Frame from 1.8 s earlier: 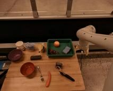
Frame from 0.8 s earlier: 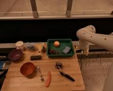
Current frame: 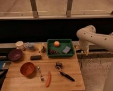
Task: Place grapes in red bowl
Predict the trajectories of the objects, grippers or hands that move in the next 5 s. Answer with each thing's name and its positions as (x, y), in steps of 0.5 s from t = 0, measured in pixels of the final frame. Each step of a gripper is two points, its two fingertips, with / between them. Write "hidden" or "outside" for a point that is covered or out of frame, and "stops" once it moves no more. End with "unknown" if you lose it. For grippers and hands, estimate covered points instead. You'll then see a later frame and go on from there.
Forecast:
robot's right gripper: (76, 51)/(86, 54) (70, 49)/(81, 50) (58, 49)/(68, 47) (54, 49)/(63, 47) (54, 50)/(63, 47) (53, 49)/(61, 47) (53, 49)/(61, 47) (52, 49)/(60, 46) (52, 50)/(59, 48) (51, 52)/(58, 50) (52, 53)/(57, 52)

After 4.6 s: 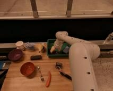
bunch of dark grapes: (53, 52) (54, 52) (55, 52) (56, 50) (56, 46) (53, 45) (48, 46) (46, 47) (41, 49) (33, 53) (28, 57)
robot's right gripper: (51, 52)/(58, 51) (52, 53)/(56, 52) (55, 51)/(55, 51) (55, 48)/(55, 48) (54, 42)/(55, 42) (53, 40)/(54, 40) (43, 43)/(44, 42) (43, 43)/(44, 42) (38, 44)/(38, 44) (28, 50)/(29, 49) (22, 55)/(23, 54)

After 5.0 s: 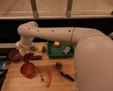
bunch of dark grapes: (28, 57) (29, 60) (30, 63) (29, 66) (28, 66) (28, 66) (28, 66) (28, 66) (28, 66) (28, 66) (28, 68)
robot's right gripper: (22, 55)/(23, 54) (25, 58)/(25, 57) (25, 60)/(25, 60) (22, 64)/(24, 62) (22, 65)/(24, 62) (21, 65)/(23, 63) (22, 65)/(24, 63) (22, 65)/(24, 63) (22, 65)/(24, 63) (20, 68)/(26, 61) (19, 68)/(26, 59)

